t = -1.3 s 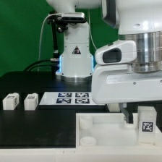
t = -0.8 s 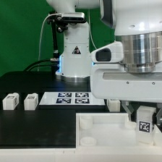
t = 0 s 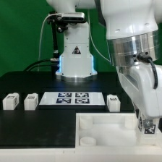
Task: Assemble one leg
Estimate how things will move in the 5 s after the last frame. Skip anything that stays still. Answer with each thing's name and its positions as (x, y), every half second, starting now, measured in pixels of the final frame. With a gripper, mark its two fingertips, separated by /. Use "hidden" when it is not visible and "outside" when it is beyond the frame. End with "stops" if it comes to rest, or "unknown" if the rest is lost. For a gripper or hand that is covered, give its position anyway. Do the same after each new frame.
gripper: (142, 119)/(147, 125) (134, 118)/(156, 126) (129, 121)/outside (134, 122)/(161, 122) (140, 119)/(153, 123) (147, 119)/(151, 126) (144, 119)/(153, 129) (136, 119)/outside (131, 123)/outside (141, 122)/(156, 125) (144, 120)/(151, 126)

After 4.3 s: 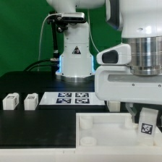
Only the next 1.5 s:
white square tabletop: (117, 131) (116, 130) (116, 128) (115, 127)
gripper: (138, 123)/(160, 124) (142, 121)/(153, 126) (147, 120)/(149, 127) (147, 120)/(145, 126)

